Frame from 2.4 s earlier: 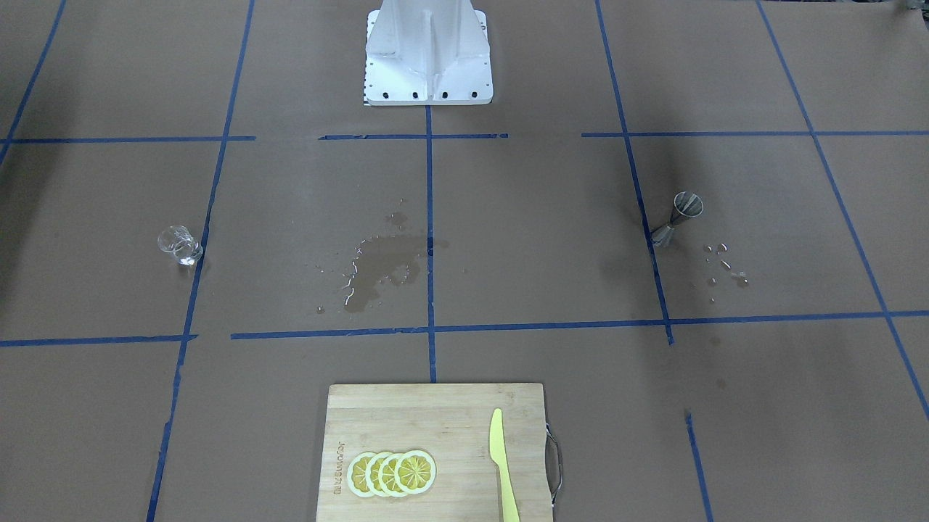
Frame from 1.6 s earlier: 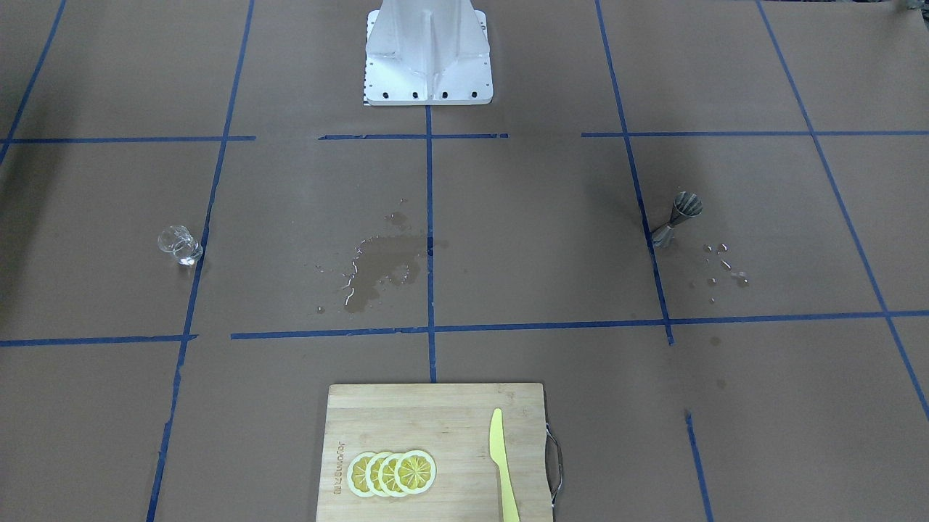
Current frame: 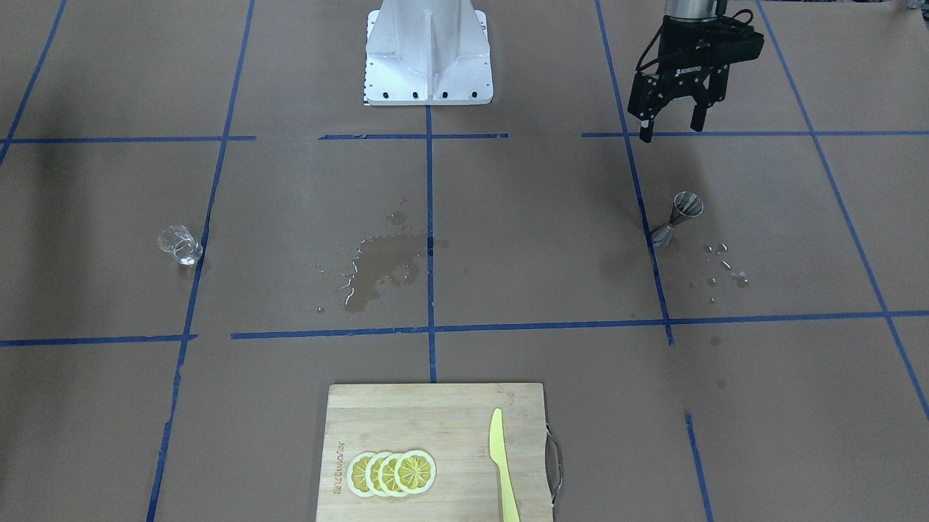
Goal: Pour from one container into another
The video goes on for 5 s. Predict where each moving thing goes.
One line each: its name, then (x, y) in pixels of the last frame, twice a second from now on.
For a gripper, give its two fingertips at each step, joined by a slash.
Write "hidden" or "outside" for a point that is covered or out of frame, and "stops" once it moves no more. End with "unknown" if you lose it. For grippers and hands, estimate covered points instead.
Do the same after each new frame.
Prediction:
robot's left gripper: (695, 132)/(647, 142) (671, 142)/(628, 152) (676, 172)/(633, 183) (678, 191)/(636, 203) (688, 199)/(647, 212) (695, 205)/(655, 219) (691, 222)/(653, 237) (698, 230)/(666, 244) (693, 235)/(667, 245) (686, 238)/(668, 246) (684, 234)/(675, 238)
robot's right gripper: outside outside outside outside (34, 126)/outside (92, 146)/(32, 144) (100, 150)/(41, 148) (112, 151)/(54, 149) (115, 152)/(57, 149) stops

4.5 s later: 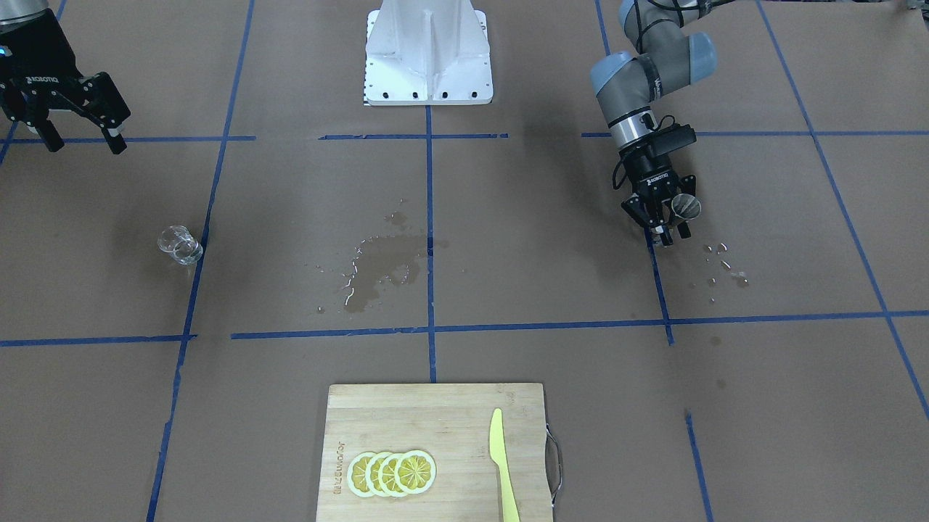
steel jigger: (675, 219) (674, 207) (672, 195) (661, 191) (647, 191) (633, 190) (632, 194) (633, 199) stops
robot's left gripper: (686, 238)/(668, 246) (684, 234)/(674, 237) (680, 219)/(670, 222) (662, 214)/(651, 215) (643, 216)/(631, 216) (631, 220)/(619, 219) (630, 226)/(618, 225) (632, 232)/(620, 231) stops
robot's right gripper: (119, 152)/(61, 150) (122, 152)/(64, 150) (144, 160)/(85, 159) (167, 180)/(113, 183) (180, 190)/(127, 195) (190, 216)/(137, 219) (207, 235)/(155, 239) (210, 243)/(158, 246) (220, 245)/(169, 249) (219, 250)/(169, 254) (215, 253)/(165, 256)

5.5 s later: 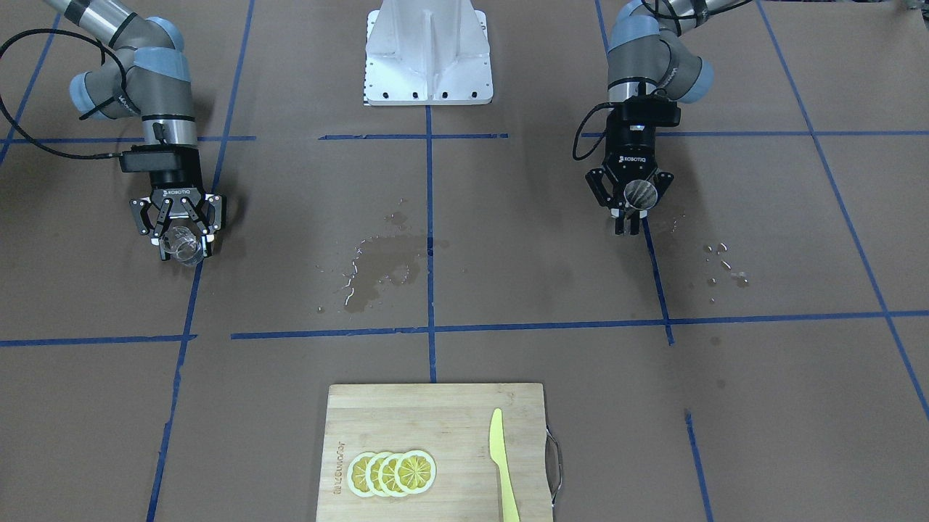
steel jigger: (633, 203) (600, 197) (567, 192) (532, 185) (485, 174) (450, 174) (429, 186) (416, 193) (403, 200) stops
clear glass cup: (183, 245) (186, 245) (189, 245) (200, 244) (248, 239) (282, 230) (301, 216) (318, 210) (335, 204) (341, 199) (344, 195)
robot's left gripper: (633, 235)/(621, 234) (624, 235)/(612, 234) (597, 231)/(585, 230) (528, 218)/(516, 215) (478, 204)/(468, 199) (441, 201)/(431, 194) (420, 214)/(410, 208) (408, 225)/(399, 218) (397, 230)/(388, 223) stops
robot's right gripper: (208, 257)/(167, 260) (198, 263)/(169, 265) (196, 266)/(164, 271) (220, 258)/(187, 267) (272, 252)/(240, 265) (309, 241)/(276, 255) (324, 232)/(291, 244) (321, 233)/(289, 243) (343, 223)/(315, 232) (358, 216)/(334, 223) (360, 213)/(339, 219)

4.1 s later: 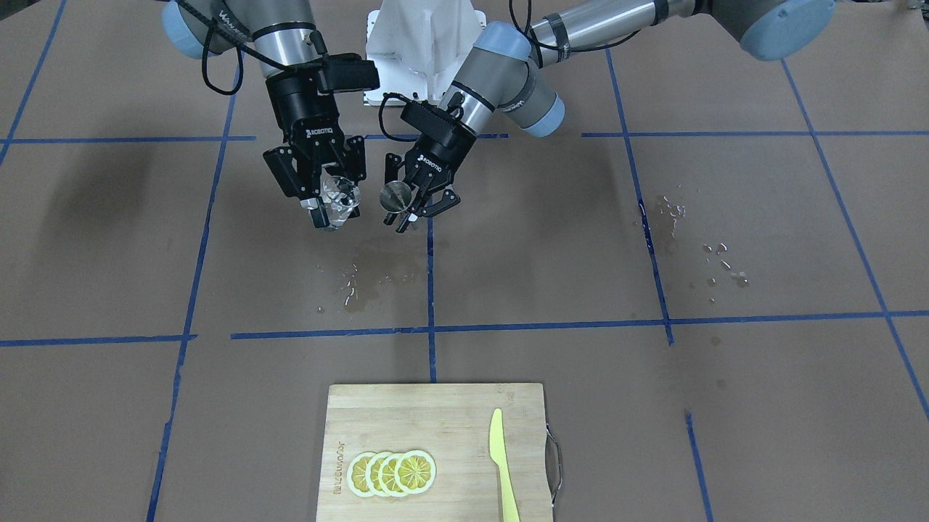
clear glass cup: (338, 203) (341, 199) (345, 194) (351, 189) (357, 184) (356, 183) (358, 181) (365, 175) (370, 170) (344, 172) (318, 175)
robot's right gripper: (350, 220)/(322, 229) (358, 216)/(335, 223) (361, 212)/(341, 218) (365, 206)/(350, 208) (365, 202)/(355, 201) (362, 202)/(353, 200) (361, 202)/(353, 198) (372, 193)/(366, 188) (379, 188)/(370, 182) (374, 193)/(353, 187) (344, 200)/(309, 196)

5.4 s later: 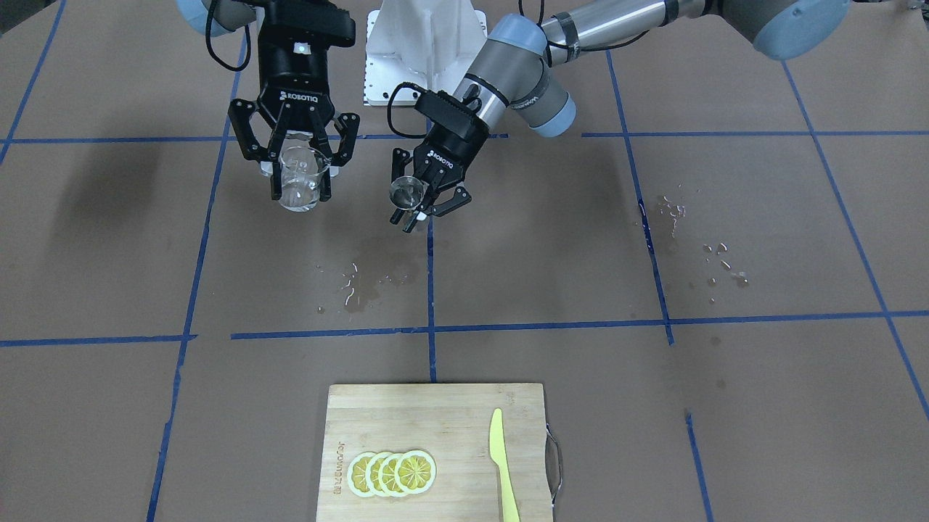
steel jigger: (411, 199) (473, 217) (535, 236) (595, 242) (653, 232) (711, 223) (721, 218) (705, 219) (692, 223) (686, 223) (681, 222)
clear glass cup: (299, 177) (276, 191) (252, 204) (233, 214) (219, 218) (205, 223) (200, 225) (196, 225) (191, 226) stops
robot's left gripper: (403, 230)/(393, 223) (441, 244)/(430, 237) (523, 273)/(510, 268) (618, 278)/(605, 275) (745, 257)/(732, 257) (753, 252)/(742, 253) (721, 244)/(711, 244) (707, 246)/(696, 247) (695, 248)/(685, 248) (689, 246)/(679, 247) (686, 246)/(675, 246)
robot's right gripper: (321, 202)/(278, 200) (305, 204)/(265, 208) (269, 224)/(232, 226) (248, 244)/(213, 245) (234, 247)/(200, 248) (220, 245)/(186, 246) (220, 245)/(186, 246) (216, 246)/(182, 247) (209, 247)/(175, 247) stops

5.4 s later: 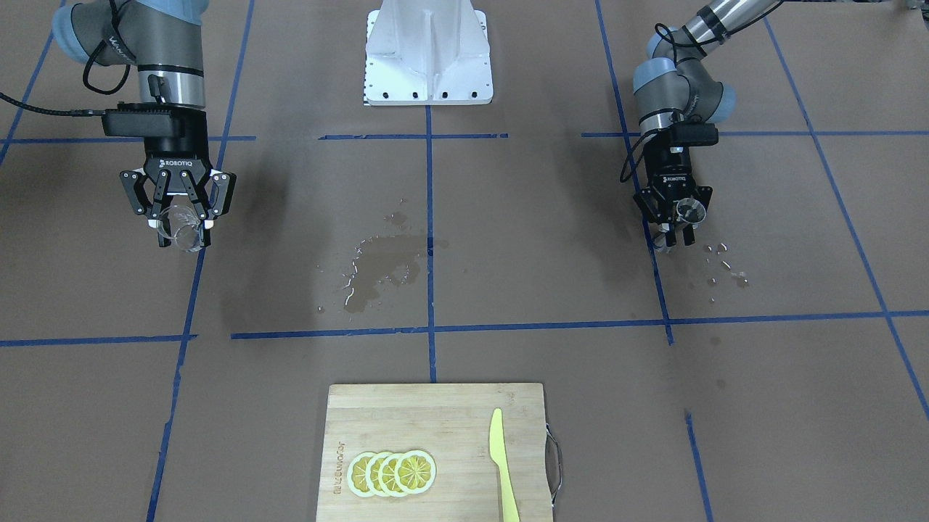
clear glass cup: (184, 226) (182, 225) (185, 227) (188, 229) (193, 229) (198, 229) (204, 229) (196, 230) (188, 230) stops
robot's left gripper: (688, 245)/(671, 246) (691, 243)/(662, 244) (695, 235)/(648, 235) (700, 226)/(654, 224) (679, 215)/(635, 210) (686, 185)/(642, 176) (684, 161)/(639, 148) (683, 154)/(637, 140) (683, 151)/(637, 137) (680, 144)/(634, 129) (682, 137)/(636, 120)
robot's right gripper: (200, 247)/(166, 247) (198, 245)/(163, 244) (202, 245)/(167, 244) (205, 248)/(171, 247) (203, 254)/(169, 252) (211, 253)/(180, 251) (217, 248)/(189, 245) (208, 249)/(181, 245) (204, 250)/(177, 246) (207, 250)/(178, 245) (217, 245)/(170, 238)

